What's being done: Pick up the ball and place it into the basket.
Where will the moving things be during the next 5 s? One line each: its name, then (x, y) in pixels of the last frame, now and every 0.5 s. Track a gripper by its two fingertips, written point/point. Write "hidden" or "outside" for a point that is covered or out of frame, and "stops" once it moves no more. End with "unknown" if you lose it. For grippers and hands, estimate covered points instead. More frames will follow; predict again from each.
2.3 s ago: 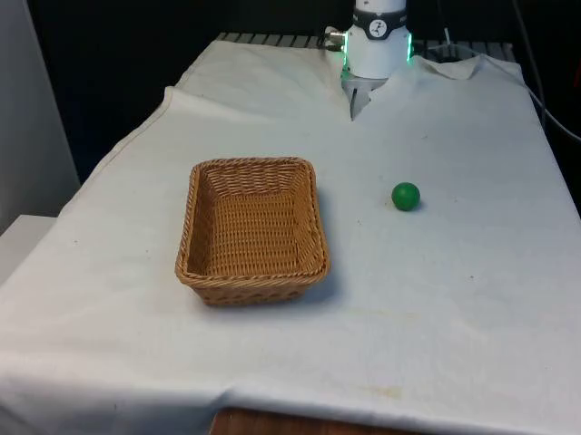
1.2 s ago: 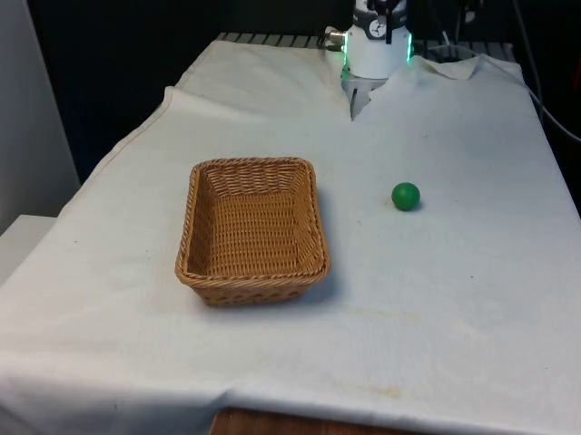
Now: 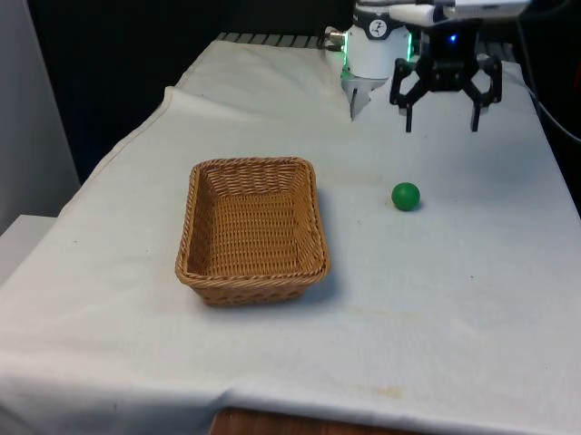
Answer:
green ball: (406, 197) (406, 197) (406, 197) (406, 197) (406, 197) (406, 197) (406, 197) (411, 181) (418, 154) (421, 125) (407, 109)
black two-finger gripper: (409, 131)/(474, 130) (392, 164)/(455, 165) (381, 186)/(442, 188) (377, 193)/(438, 196) (377, 194)/(438, 197) (377, 194)/(438, 197) (387, 199)/(426, 201) (394, 186)/(428, 187) (400, 160)/(436, 160) (403, 133)/(441, 131) (388, 117)/(426, 114)

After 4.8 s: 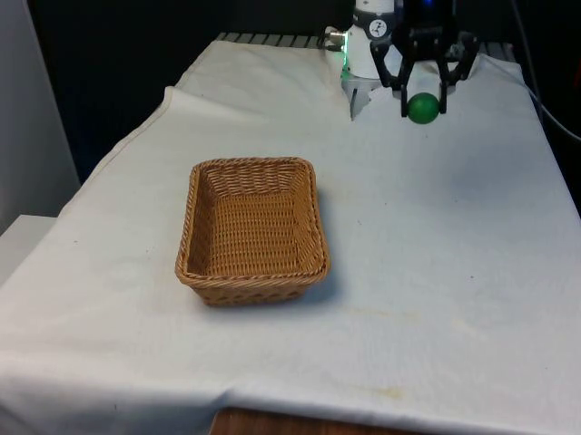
green ball: (423, 108) (382, 110) (341, 118) (301, 148) (265, 171) (251, 192) (252, 201) (254, 204) (259, 204) stops
black two-finger gripper: (404, 116)/(443, 113) (363, 118)/(402, 115) (322, 126)/(360, 123) (282, 155)/(319, 154) (247, 177)/(283, 178) (232, 194)/(269, 197) (225, 192)/(271, 196) (215, 177)/(277, 181) (224, 152)/(292, 155) (241, 128)/(312, 129) (256, 113)/(329, 111)

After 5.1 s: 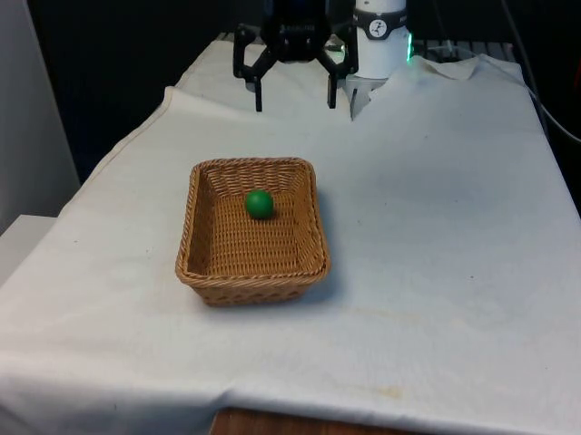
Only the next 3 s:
black two-finger gripper: (259, 111)/(332, 108) (277, 104)/(349, 96) (291, 107)/(360, 95) (291, 99)/(357, 92) (291, 103)/(357, 98) (293, 96)/(360, 94) (295, 86)/(365, 87)

